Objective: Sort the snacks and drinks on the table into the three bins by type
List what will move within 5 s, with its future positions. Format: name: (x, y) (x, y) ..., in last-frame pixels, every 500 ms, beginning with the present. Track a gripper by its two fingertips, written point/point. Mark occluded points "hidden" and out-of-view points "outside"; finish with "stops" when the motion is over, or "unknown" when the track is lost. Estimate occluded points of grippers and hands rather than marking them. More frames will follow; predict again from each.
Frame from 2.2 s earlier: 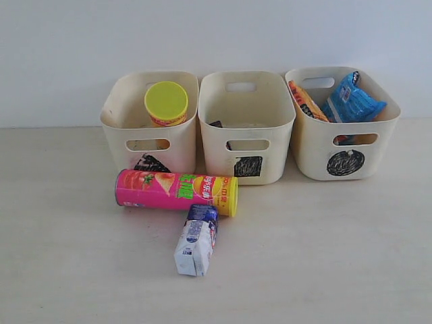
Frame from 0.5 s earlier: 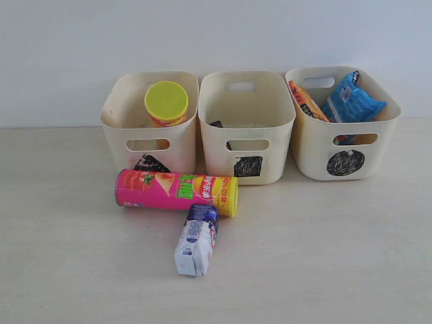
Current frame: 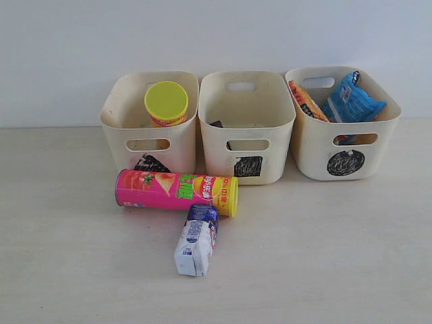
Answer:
blue and white milk carton: (197, 240) (197, 240) (197, 240) (197, 240) (197, 240) (197, 240) (197, 240) (197, 240) (196, 241) (201, 217) (222, 146)
robot's left gripper: outside outside outside outside outside (105, 172)/(107, 174) (177, 242)/(185, 246) (184, 235)/(228, 251) (181, 238)/(222, 255) (187, 231)/(212, 241) (213, 127)/(240, 132)

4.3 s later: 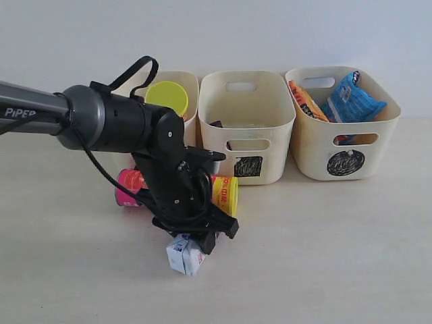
blue and white milk carton: (194, 241) (215, 170) (236, 98) (248, 67) (244, 96) (241, 126) (243, 143) stops
robot's left gripper: (188, 241)/(212, 251) (201, 169)/(228, 176) (228, 62)/(256, 65) (250, 73)/(274, 80) (253, 89)/(279, 97) (249, 67)/(283, 77) (249, 66)/(252, 67) (204, 111)/(205, 114) (180, 175)/(184, 199) (192, 171)/(184, 221) (204, 172)/(192, 221)

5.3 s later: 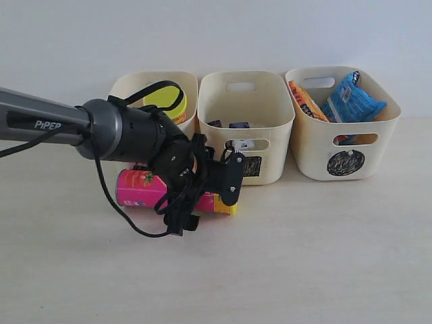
pink chips can: (176, 191) (165, 199) (178, 177) (135, 71) (119, 25) (128, 46) (135, 92) (134, 114) stops
robot's left gripper: (207, 176)/(194, 223) (196, 188)/(188, 222) (209, 159)/(211, 200) (150, 5)/(182, 38) outside (120, 5)/(156, 16) (123, 51)/(155, 59) (113, 35)/(145, 42) (99, 29)/(101, 29) (50, 49)/(53, 49) outside

